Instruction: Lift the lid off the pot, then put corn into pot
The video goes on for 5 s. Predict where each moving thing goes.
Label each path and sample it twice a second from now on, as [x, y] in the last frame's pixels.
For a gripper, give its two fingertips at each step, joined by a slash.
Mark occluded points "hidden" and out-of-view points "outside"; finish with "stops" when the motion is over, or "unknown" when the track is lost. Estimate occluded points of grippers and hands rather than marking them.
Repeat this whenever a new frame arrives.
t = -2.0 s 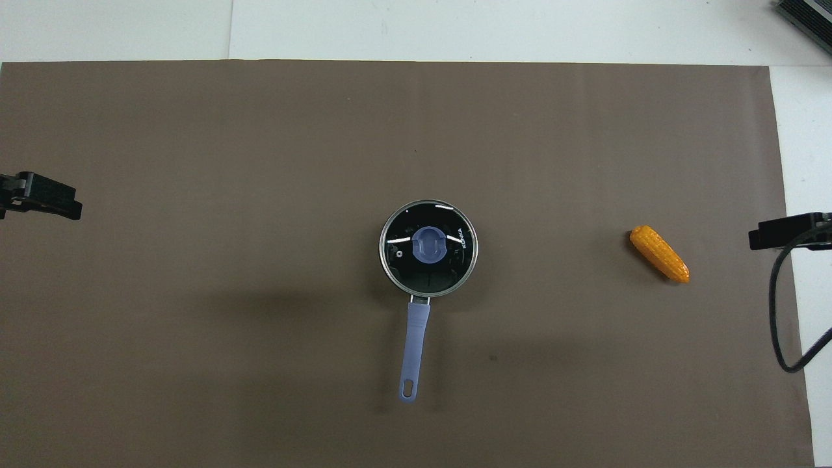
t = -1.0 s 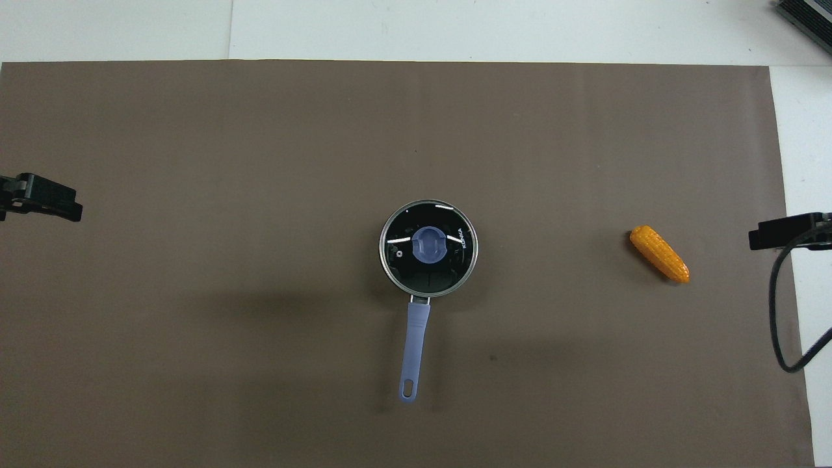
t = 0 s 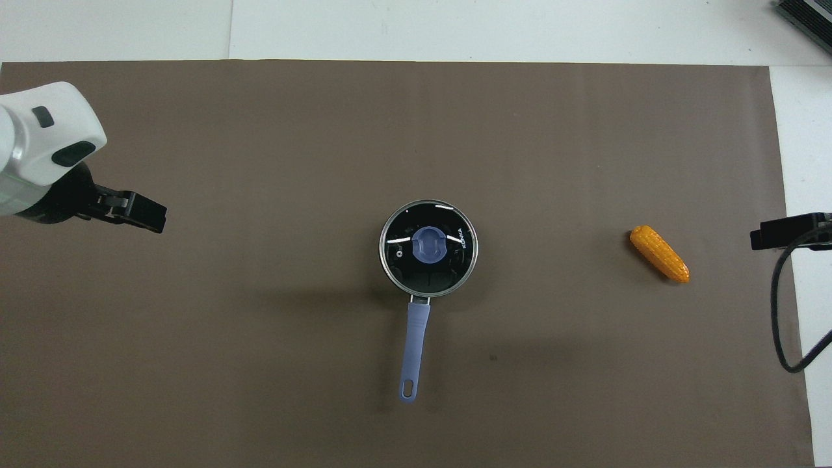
glass lid with blue knob: [428, 247] [428, 247] [428, 247] [428, 247] [428, 247] [428, 247] [427, 246] [422, 238] [403, 230] [350, 220] [269, 207]
yellow corn cob: [659, 254] [659, 254] [659, 254] [659, 254] [659, 254] [659, 254] [659, 254] [658, 254] [666, 231] [649, 196] [603, 183]
robot's left gripper: [159, 224]/[92, 212] [265, 245]/[204, 232] [341, 254]/[287, 243] [419, 256]/[366, 251] [454, 260]/[403, 258] [456, 252]/[406, 251] [451, 244]/[402, 243] [434, 232]/[405, 233] [417, 222]/[392, 222] [360, 209]/[336, 206] [279, 202]/[257, 195]
robot's right gripper: outside/[759, 240] [799, 243]/[730, 252] [747, 238]/[691, 255] [698, 218]/[657, 244] [675, 212]/[644, 245] [667, 234]/[640, 266] [669, 239]/[644, 272] [659, 247]/[647, 262] [665, 231]/[654, 243] [646, 194]/[629, 202] [602, 190]/[582, 194]

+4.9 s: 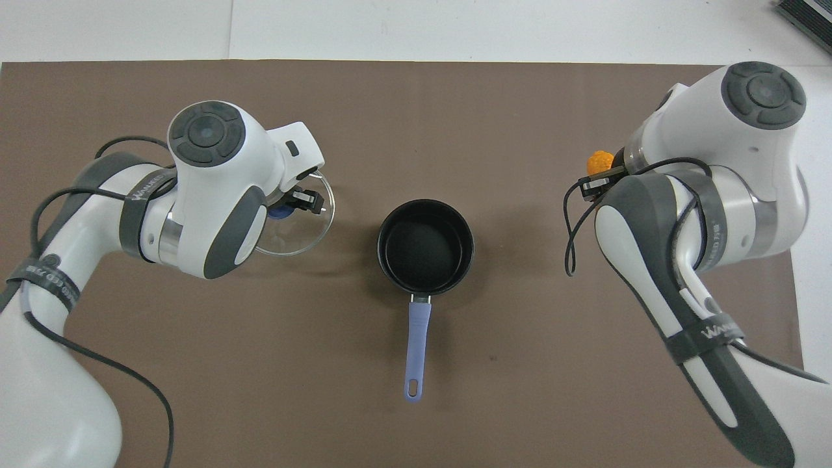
glass lid with blue knob: [286, 208] [200, 204] [167, 221] [169, 240] stops
yellow corn cob: [616, 182] [548, 189] [463, 212] hidden hidden hidden hidden [422, 248] stops
robot's left gripper: [300, 202]/[277, 196] [207, 200]/[187, 191] [172, 217]/[153, 208] [180, 237]/[161, 229] [183, 225]/[140, 206] [183, 199]/[136, 183] [177, 183]/[122, 181] [129, 195]/[65, 193] [93, 209]/[22, 207] [84, 212]/[9, 205] [85, 212]/[10, 206]
robot's right gripper: [614, 190]/[594, 195] [544, 201]/[523, 204] [466, 214]/[445, 219] [439, 231]/[420, 237] [430, 234]/[413, 241] [431, 247]/[414, 254] [444, 240]/[405, 256] [478, 200]/[431, 213] [559, 164]/[503, 172] [672, 177]/[605, 178] [797, 217]/[722, 209]

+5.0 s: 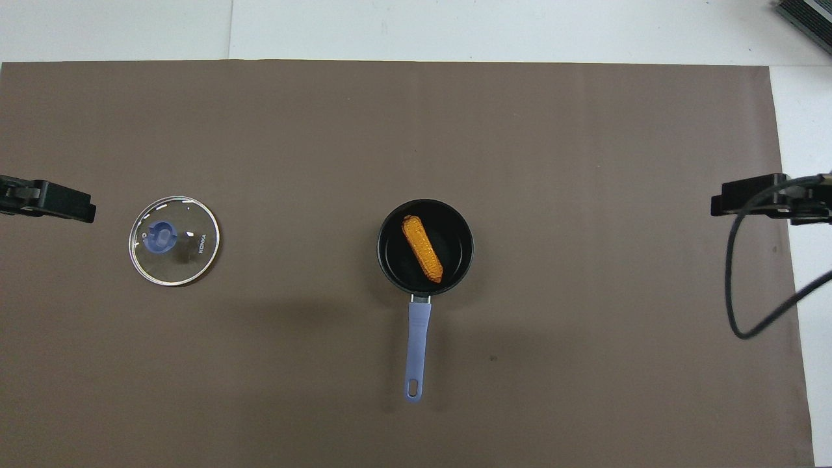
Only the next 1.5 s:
robot's right gripper: [791, 213]/[716, 205] outside/[771, 239] outside/[781, 241] outside/[771, 244]

